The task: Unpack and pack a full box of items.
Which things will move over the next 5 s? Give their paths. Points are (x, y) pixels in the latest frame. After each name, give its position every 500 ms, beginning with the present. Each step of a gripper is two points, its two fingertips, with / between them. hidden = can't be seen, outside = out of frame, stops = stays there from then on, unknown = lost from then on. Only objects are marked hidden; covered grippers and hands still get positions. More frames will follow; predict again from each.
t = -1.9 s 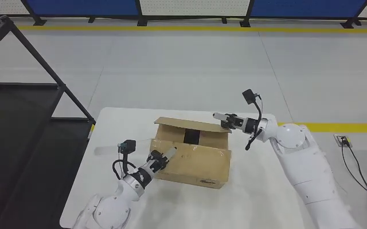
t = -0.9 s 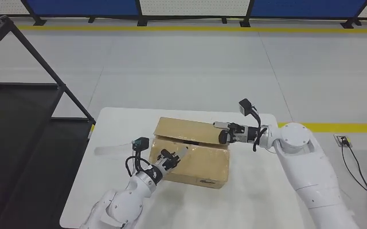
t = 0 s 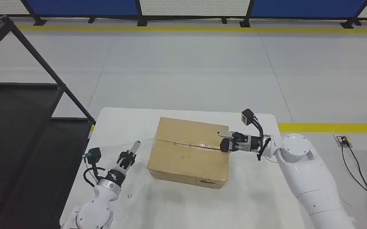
clear tape strip: (124, 148) (124, 148) (125, 149) (126, 151) (126, 152) (126, 151) (122, 144) (121, 140) (124, 141) (124, 141) (127, 134)
robot's left gripper: (127, 156)/(139, 142) (137, 162)/(150, 151) (144, 166)/(158, 157) (144, 167)/(157, 157) (138, 164)/(142, 146) (144, 156)/(139, 136) (141, 145)/(130, 127) (136, 137)/(123, 122) (135, 138)/(122, 121) (130, 139)/(116, 120) (128, 129)/(112, 112)
robot's right gripper: (219, 133)/(222, 146) (220, 133)/(223, 146) (219, 135)/(222, 147) (218, 137)/(221, 148) (218, 138)/(221, 148) (217, 138)/(221, 148) (216, 138)/(220, 148) (216, 138)/(220, 148) (216, 139)/(220, 149) (216, 140)/(220, 150) (216, 137)/(220, 148)

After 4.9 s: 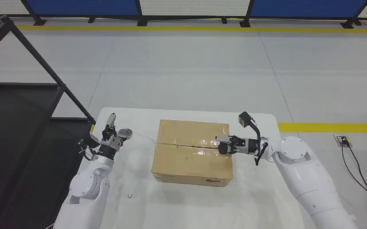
clear tape strip: (126, 135) (132, 129) (142, 129) (154, 131) (166, 134) (173, 136) (174, 134) (166, 127) (162, 125) (166, 123) (171, 123)
robot's left gripper: (128, 131)/(112, 114) (132, 124)/(116, 109) (149, 124)/(144, 108) (167, 125)/(173, 109) (179, 130)/(194, 117) (185, 133)/(205, 123) (185, 131)/(204, 119) (176, 125)/(190, 112) (170, 123)/(188, 112) (177, 121)/(198, 112) (182, 121)/(207, 114)

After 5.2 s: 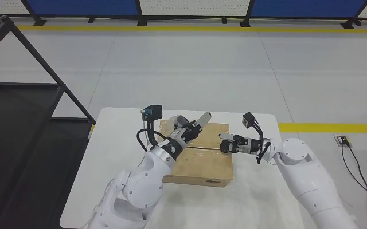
clear tape strip: (172, 123) (176, 125) (181, 127) (184, 134) (187, 141) (191, 144) (193, 145) (194, 146) stops
robot's left gripper: (184, 121)/(210, 114) (189, 121)/(218, 115) (195, 124)/(226, 121) (200, 129)/(233, 127) (207, 133)/(240, 135) (212, 134)/(246, 137) (218, 131)/(254, 134) (220, 131)/(256, 135) (225, 129)/(261, 141) (230, 131)/(267, 143) (230, 123)/(273, 135)
robot's right gripper: (220, 136)/(222, 149) (220, 136)/(222, 149) (228, 133)/(226, 145) (245, 132)/(237, 143) (261, 137)/(249, 147) (268, 140)/(254, 151) (272, 142)/(257, 152) (274, 145)/(258, 154) (276, 146)/(260, 156) (293, 140)/(271, 148) (307, 137)/(279, 144)

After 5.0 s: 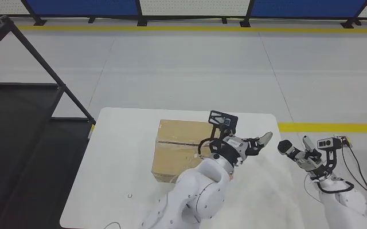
robot's left gripper: (230, 123)/(273, 135) (150, 121)/(172, 115) (99, 150)/(88, 139) (107, 158)/(97, 146) (111, 157)/(101, 144) (107, 157)/(96, 144) (104, 159)/(90, 146) (118, 163)/(112, 147) (140, 167)/(141, 151) (141, 167)/(142, 151) (136, 168)/(135, 151)
robot's right gripper: (307, 137)/(279, 144) (305, 129)/(281, 136) (284, 115)/(260, 128) (239, 128)/(228, 135) (218, 134)/(219, 139) (213, 145)/(213, 145) (206, 141)/(207, 141) (206, 142)/(206, 142) (197, 142)/(197, 142) (185, 144)/(186, 144) (173, 141)/(174, 141)

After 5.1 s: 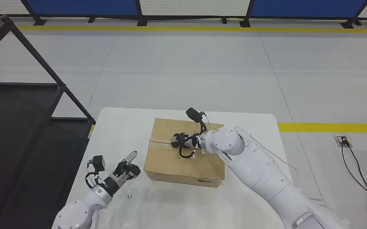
robot's left gripper: (136, 168)/(135, 151) (144, 170)/(145, 153) (144, 169)/(145, 152) (144, 167)/(145, 150) (145, 167)/(146, 150) (147, 168)/(149, 151) (148, 168)/(151, 152) (147, 169)/(150, 152) (146, 167)/(149, 150) (132, 161)/(129, 143) (132, 161)/(129, 143)
robot's right gripper: (171, 140)/(171, 140) (165, 144)/(165, 144) (169, 142)/(169, 142) (182, 142)/(182, 142) (202, 139)/(202, 139) (222, 140)/(222, 140) (231, 139)/(231, 139) (227, 142)/(227, 142) (229, 143)/(229, 143) (250, 127)/(250, 132) (254, 121)/(252, 141)

